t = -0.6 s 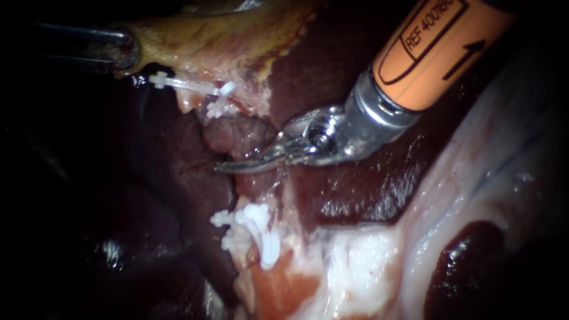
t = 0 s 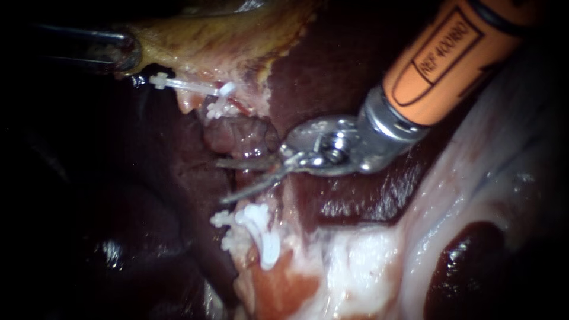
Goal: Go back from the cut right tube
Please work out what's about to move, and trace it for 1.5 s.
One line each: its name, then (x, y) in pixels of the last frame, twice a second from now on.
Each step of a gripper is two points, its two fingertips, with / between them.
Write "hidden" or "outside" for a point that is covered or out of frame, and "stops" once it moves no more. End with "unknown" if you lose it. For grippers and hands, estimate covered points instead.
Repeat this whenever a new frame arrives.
yellow-green gallbladder: (222, 37) (222, 37) (241, 43) (252, 46)
left gripper: (138, 44)/(134, 65) (138, 44)/(134, 65) (161, 49)/(158, 69) (175, 52)/(172, 71)
right gripper: (216, 163)/(220, 202) (300, 164)/(302, 220) (332, 161)/(336, 217) (351, 159)/(356, 214)

